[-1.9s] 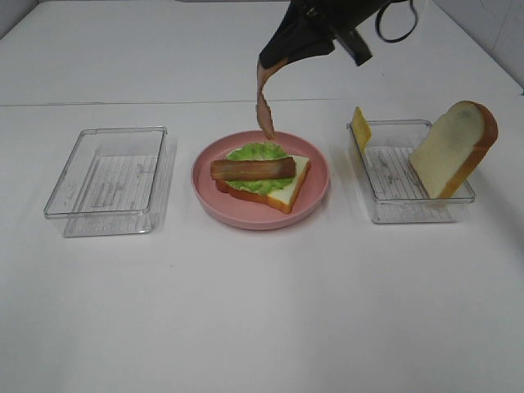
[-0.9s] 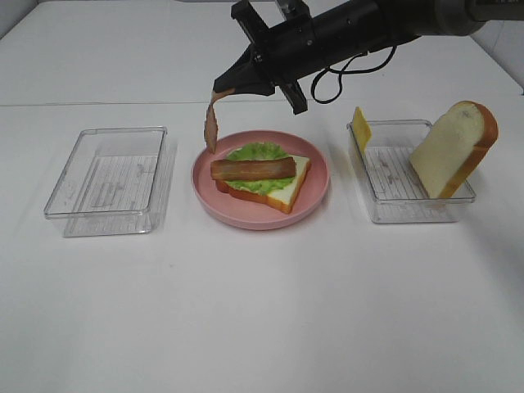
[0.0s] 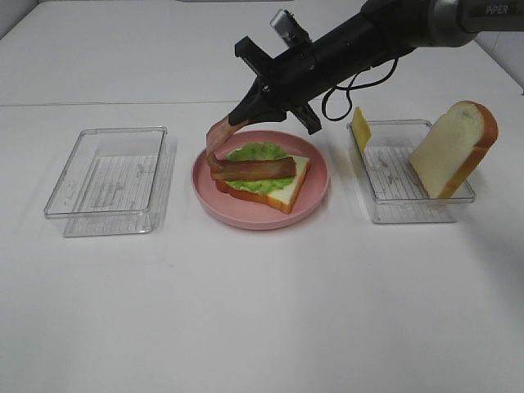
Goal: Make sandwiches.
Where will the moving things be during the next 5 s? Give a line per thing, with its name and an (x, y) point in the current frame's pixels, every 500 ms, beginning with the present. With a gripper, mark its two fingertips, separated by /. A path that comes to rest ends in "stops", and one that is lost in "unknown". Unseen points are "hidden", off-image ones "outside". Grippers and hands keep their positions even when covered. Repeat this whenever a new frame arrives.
bacon strip: (218, 138) (241, 148) (254, 156) (261, 160) stops
yellow cheese slice: (361, 130) (361, 130) (361, 130) (361, 130) (361, 130) (361, 130) (361, 130) (362, 132) (366, 134) (358, 126) (300, 120)
black robot gripper: (228, 120)/(232, 125) (262, 135)/(266, 141) (273, 140)/(281, 146) (262, 135)/(298, 145) (281, 101)/(323, 108) (338, 101)/(384, 96) (349, 120)/(392, 118) (346, 132)/(377, 131) (360, 128)/(365, 126) (353, 111)/(357, 111) (296, 103)/(300, 102)

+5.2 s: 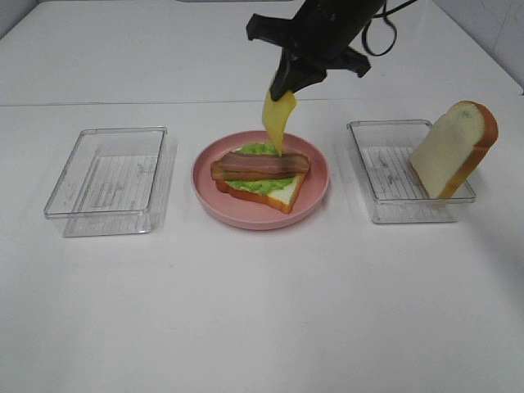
yellow cheese slice: (278, 117) (228, 139) (245, 147) (256, 150) (270, 155) (272, 160) stops
black robot gripper: (273, 99)/(278, 99) (223, 122)/(227, 125) (241, 131)/(245, 133) (251, 136)/(263, 138) (251, 134)/(297, 135) (287, 104)/(339, 99) (325, 78)/(384, 70) (383, 82)/(443, 82) (441, 86)/(502, 93) (456, 106)/(502, 108) (456, 125)/(484, 120)

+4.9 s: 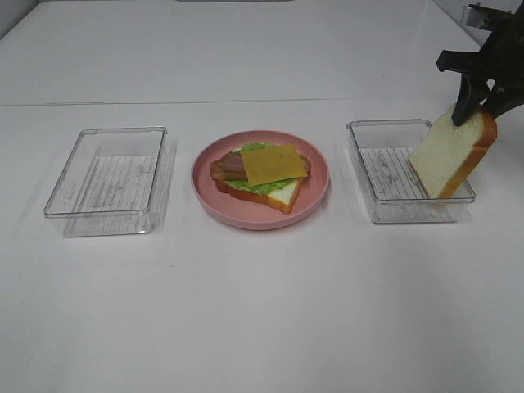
white bread slice: (453, 150) (445, 133) (401, 98) (305, 104) (263, 124) (253, 141) (254, 149) (260, 159) stops
black robot gripper: (456, 125)/(487, 120) (452, 108)/(474, 103) (413, 69)/(435, 66) (319, 74)/(340, 75) (279, 97)/(298, 104) (271, 118)/(290, 126) (271, 127)/(295, 139) (272, 133)/(315, 158) (327, 107)/(385, 124) (396, 74)/(467, 76) outside

